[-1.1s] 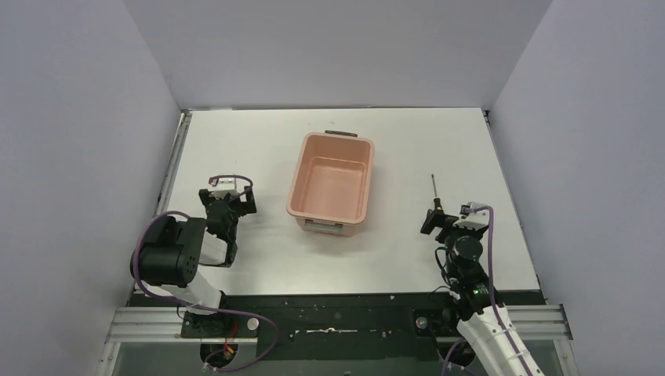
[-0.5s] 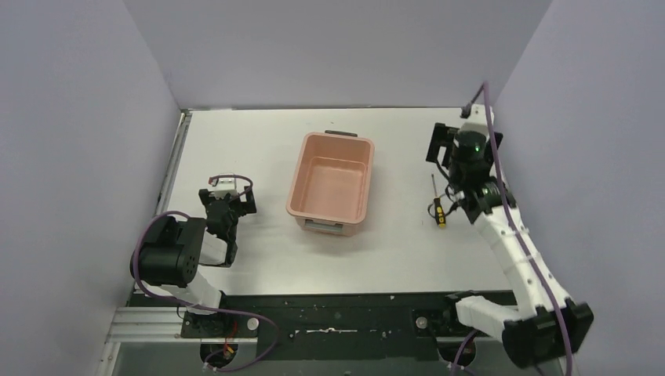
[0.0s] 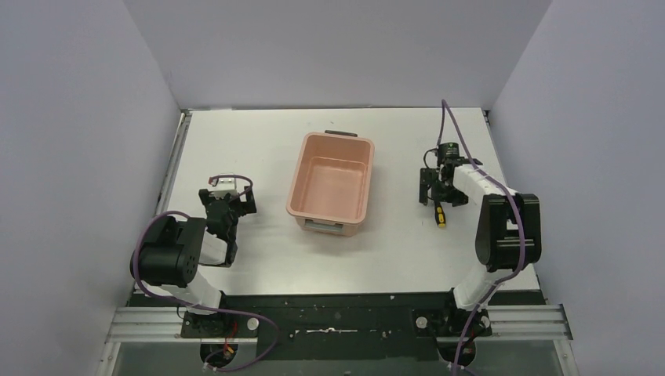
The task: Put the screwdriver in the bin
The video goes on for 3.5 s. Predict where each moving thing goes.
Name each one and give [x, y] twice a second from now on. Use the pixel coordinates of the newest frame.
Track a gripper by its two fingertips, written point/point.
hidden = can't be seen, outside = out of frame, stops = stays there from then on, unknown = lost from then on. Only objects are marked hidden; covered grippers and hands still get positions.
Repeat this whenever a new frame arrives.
black and yellow screwdriver: [437, 203] [424, 190] [355, 148] [335, 198] stops
right gripper: [423, 201]/[464, 201] [422, 197]/[430, 197] [352, 163]/[360, 163] [331, 207]/[344, 205] [327, 196]/[366, 191] [392, 169]/[447, 169] [420, 218]/[469, 221] [421, 220]/[470, 224]

